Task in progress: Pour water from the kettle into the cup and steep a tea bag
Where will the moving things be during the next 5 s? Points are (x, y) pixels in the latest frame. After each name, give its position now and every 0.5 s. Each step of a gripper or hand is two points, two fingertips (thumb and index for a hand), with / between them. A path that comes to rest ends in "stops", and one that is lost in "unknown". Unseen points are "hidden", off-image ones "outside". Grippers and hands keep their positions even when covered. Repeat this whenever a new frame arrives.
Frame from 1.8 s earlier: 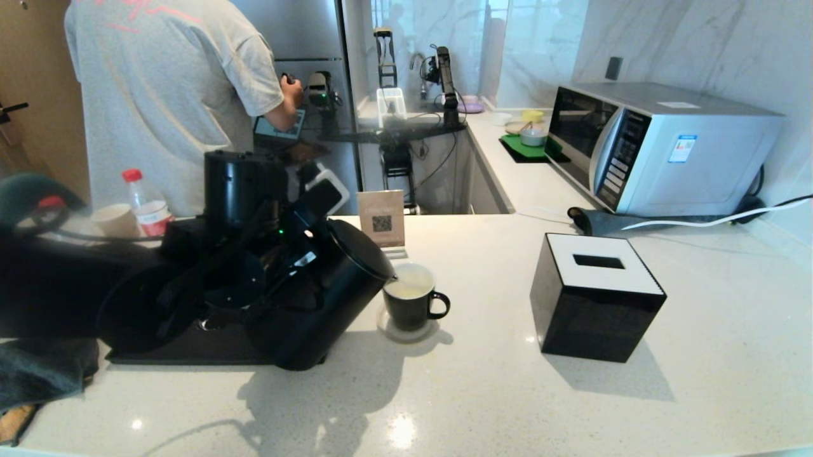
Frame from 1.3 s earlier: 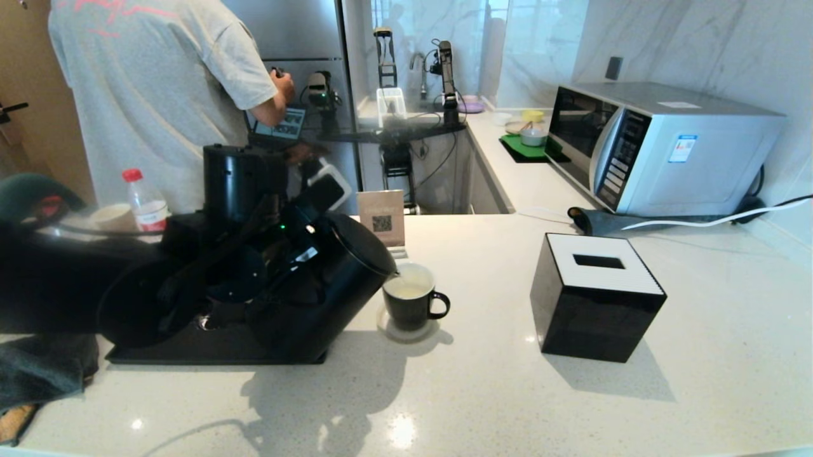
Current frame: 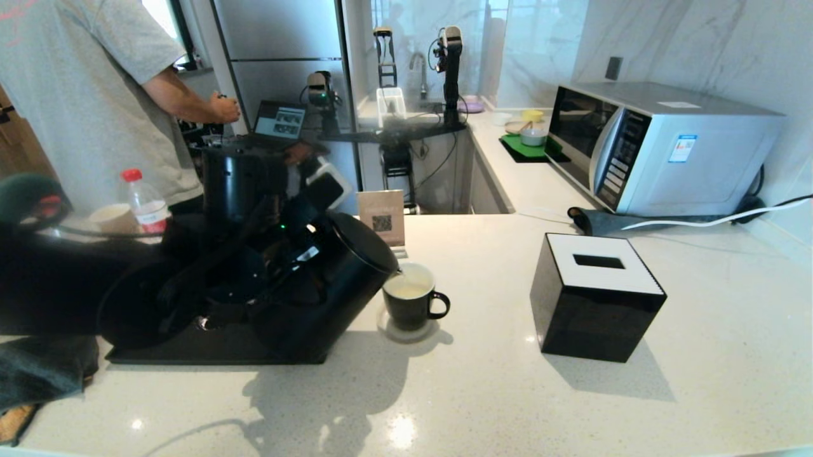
black electric kettle: (320, 284) (325, 290) (327, 283) (327, 284) (312, 288) (276, 282) (218, 267) (145, 257) (92, 241) (100, 243) (130, 262)
hand on the right: (225, 98)/(238, 107) (226, 108)/(240, 117) (225, 108)/(239, 118) (226, 111)/(239, 123) (227, 116)/(238, 128) (228, 120)/(238, 131) (230, 120)/(240, 132) (232, 118)/(241, 133) (235, 117)/(242, 134) (235, 129)/(241, 146) (234, 153)/(239, 168)
robot's left gripper: (286, 201)/(298, 212) (284, 210)/(297, 221) (281, 202)/(295, 212) (270, 205)/(286, 213) (245, 214)/(264, 221) (197, 213)/(219, 218) (119, 206)/(144, 207) (27, 204)/(56, 202) outside outside/(6, 203) (29, 235)/(50, 232)

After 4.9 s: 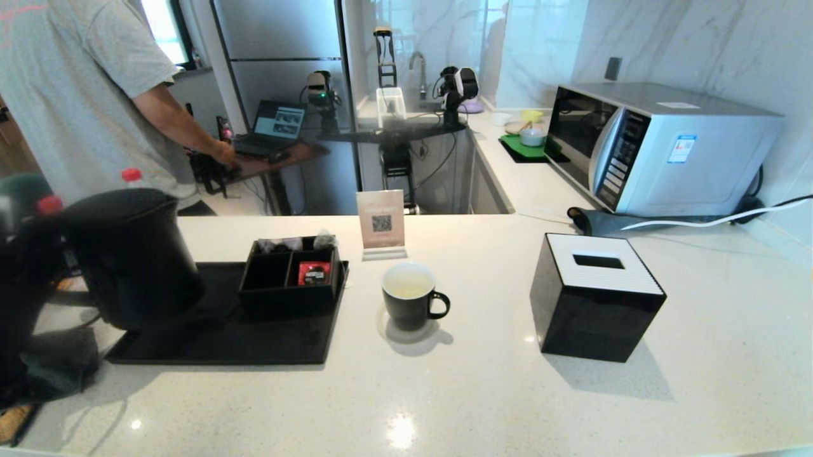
black electric kettle: (127, 260) (151, 275) (164, 274) stops
hand on the right: (234, 152)/(239, 168) (235, 157)/(241, 170) (245, 159)/(252, 171) (234, 177)/(232, 192) (223, 193)/(214, 209) (225, 198)/(217, 213) (228, 193)/(221, 208) (228, 188)/(221, 203) (227, 185)/(220, 199) (222, 188)/(214, 203) (221, 189)/(213, 205)
hand on the left: outside outside outside outside outside (202, 129)/(212, 124) (211, 124)/(223, 120) (212, 124)/(225, 120) (214, 125)/(227, 121) stops
robot's left gripper: (21, 230)/(43, 226) (64, 252)/(83, 248) (81, 262)/(99, 259) (85, 266)/(104, 262) (73, 277)/(119, 268) (57, 280)/(124, 267) (35, 307)/(116, 290) (32, 328)/(79, 318) (28, 311)/(31, 310) (42, 287)/(44, 286) (41, 296)/(43, 295)

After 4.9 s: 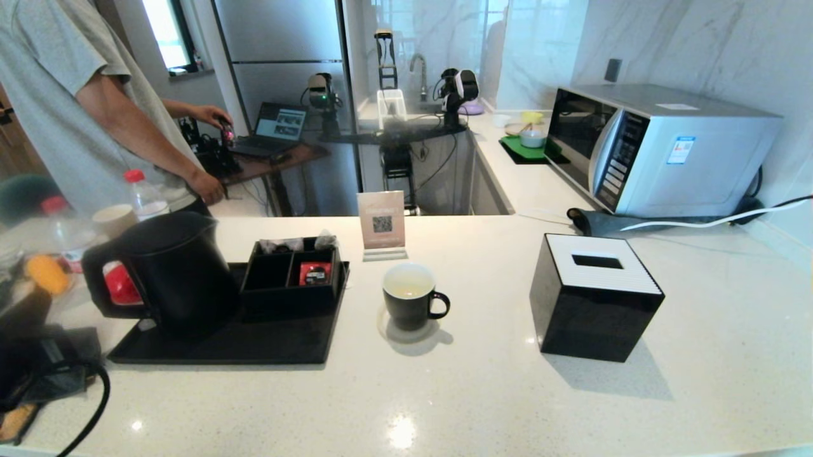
hand on the right: (221, 189)/(213, 204) (220, 191)/(213, 206) (220, 191)/(212, 206) (219, 190)/(213, 204) (219, 188)/(213, 203) outside outside outside outside (144, 152)/(152, 174) (144, 157)/(155, 176)
hand on the left: (220, 127)/(231, 123) (217, 126)/(233, 122) (203, 110)/(217, 105) (170, 72)/(175, 63) (138, 34)/(134, 21) outside outside outside outside outside outside
robot's left gripper: (40, 295)/(43, 295) (85, 295)/(88, 295) (147, 275)/(149, 275) (179, 240)/(181, 240) (214, 202)/(215, 202) (258, 195)/(260, 195) (289, 200)/(290, 200) (289, 205)/(307, 210) (280, 203)/(320, 212) (289, 200)/(334, 210) (298, 208)/(343, 218)

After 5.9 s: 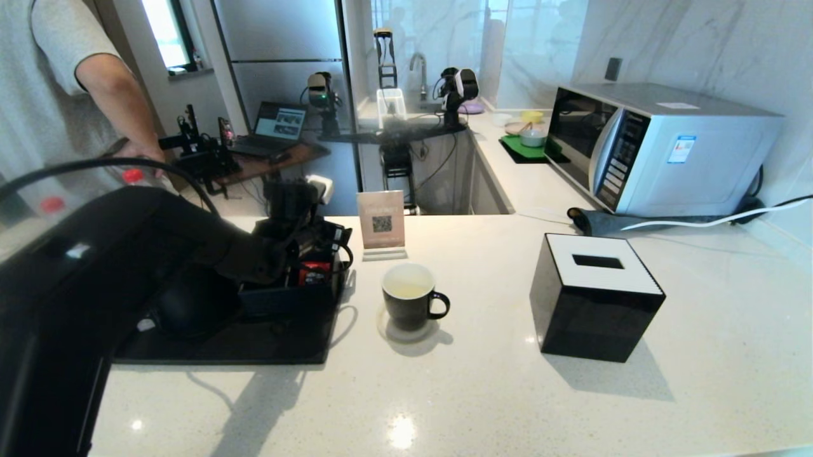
white tea bag: hidden hidden hidden hidden hidden hidden hidden (315, 265) (332, 263) (353, 260) (354, 260)
hand on the right: (144, 168)/(160, 182) (145, 168)/(161, 182) (146, 168)/(162, 183) (144, 168)/(162, 183) (167, 137)/(166, 154) outside outside outside outside outside outside
robot's left gripper: (305, 216)/(350, 226) (306, 219)/(351, 229) (309, 221)/(349, 231) (327, 223)/(331, 224) (325, 217)/(326, 217) (321, 208)/(322, 208) (319, 198)/(320, 198) (313, 192)/(314, 192) (323, 175)/(324, 176) (348, 165)/(350, 165) (359, 174)/(361, 175)

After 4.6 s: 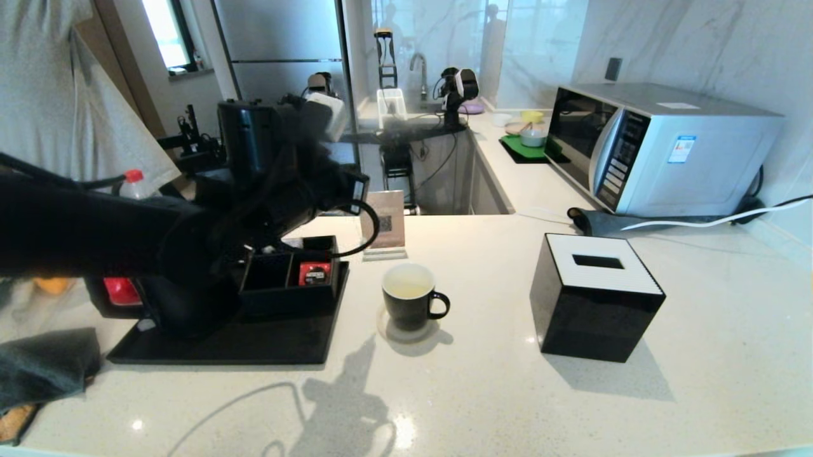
white tea bag: (357, 259) (354, 260) (350, 269) (350, 274) (353, 276) (357, 279) (361, 280) (370, 284) (375, 286) stops
robot's left gripper: (354, 165)/(356, 166) (358, 172)/(359, 173) (352, 178)/(354, 179) (356, 182)/(358, 182) (358, 182)/(359, 183) (360, 182)/(362, 183) (365, 180)/(367, 180) (379, 183)/(381, 183) (385, 187)/(387, 188) stops
robot's right gripper: outside outside outside outside outside outside outside (666, 318)/(667, 317) (532, 277)/(533, 275) (471, 275)/(471, 273) (421, 293)/(438, 261)

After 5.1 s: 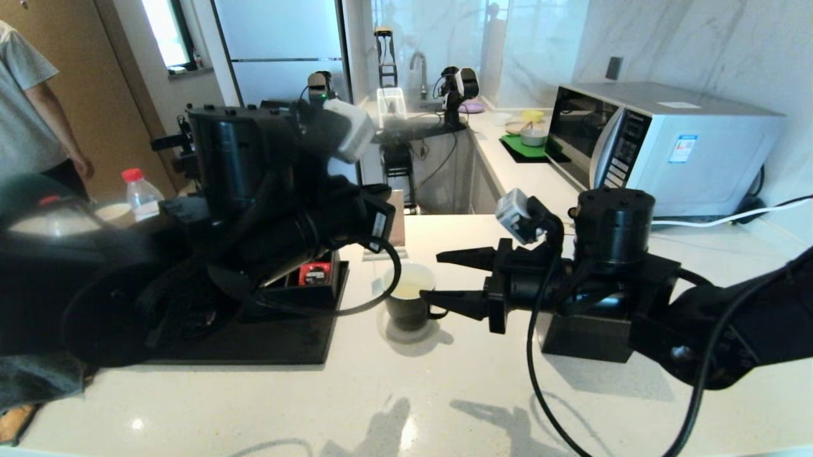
white tea bag: (377, 286) (377, 278) (380, 271) (381, 271) (382, 271) (383, 272) (383, 275) (384, 278) (390, 280) (399, 282) (408, 284)
hand on the right: (91, 165)/(88, 179) (128, 116)/(125, 129) outside outside outside outside outside outside outside outside outside
robot's left gripper: (386, 187)/(387, 187) (385, 177)/(387, 178) (388, 163)/(390, 163) (394, 162)/(396, 162) (394, 163)/(396, 163) (394, 162)/(396, 163) (394, 162)/(396, 163) (394, 165)/(396, 166) (393, 177)/(395, 178) (392, 192)/(394, 193) (391, 202)/(392, 203)
robot's right gripper: (411, 294)/(431, 257) (369, 288)/(397, 245) (343, 295)/(376, 250) (337, 288)/(371, 246) (337, 291)/(372, 248) (341, 285)/(368, 251) (355, 266)/(356, 264) (356, 264)/(357, 263) (363, 252)/(364, 251) (382, 219)/(383, 218) (382, 216)/(383, 216)

